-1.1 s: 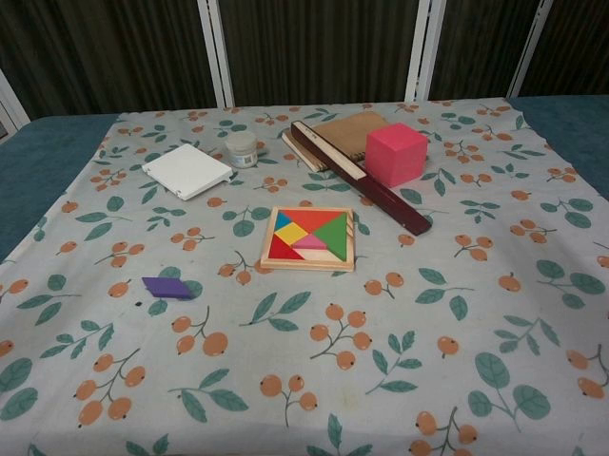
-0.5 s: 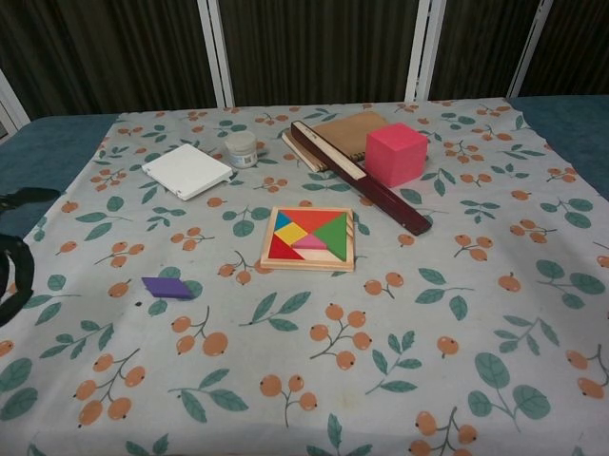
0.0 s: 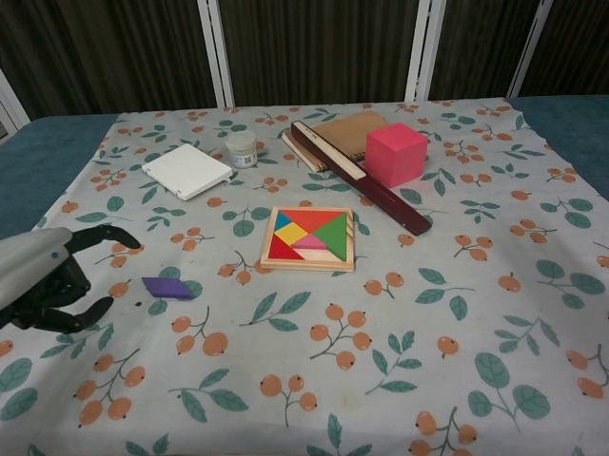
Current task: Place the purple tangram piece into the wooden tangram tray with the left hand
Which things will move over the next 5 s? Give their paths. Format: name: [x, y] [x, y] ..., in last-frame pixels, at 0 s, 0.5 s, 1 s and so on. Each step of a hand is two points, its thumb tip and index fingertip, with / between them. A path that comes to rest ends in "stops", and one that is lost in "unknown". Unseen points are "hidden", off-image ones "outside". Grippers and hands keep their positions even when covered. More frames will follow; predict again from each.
purple parallelogram tangram piece: [167, 287] [167, 287] [167, 287] [167, 285] [200, 265] [274, 248] [311, 243] [321, 243] [325, 247] [322, 246] [317, 251]
left robot hand: [111, 299]/[140, 246] [148, 303]/[168, 268] [155, 299]/[169, 276] [154, 294]/[166, 275] [188, 274]/[198, 255] [263, 256]/[270, 237] [301, 250]/[307, 233] [312, 251]/[316, 233] [316, 254]/[320, 237] [313, 254]/[317, 237] [310, 253]/[317, 226]

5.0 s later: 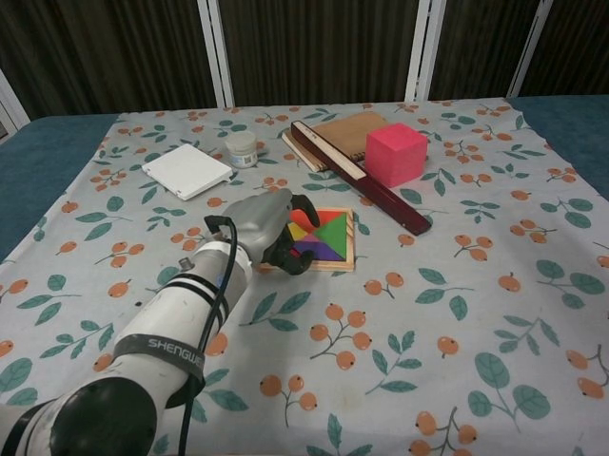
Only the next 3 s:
left robot hand: [310, 253]/[317, 226] [309, 255]/[317, 230] [301, 261]/[309, 239] [302, 263]/[309, 242] [307, 259]/[316, 229] [209, 249]/[230, 196] [56, 251]/[91, 175]

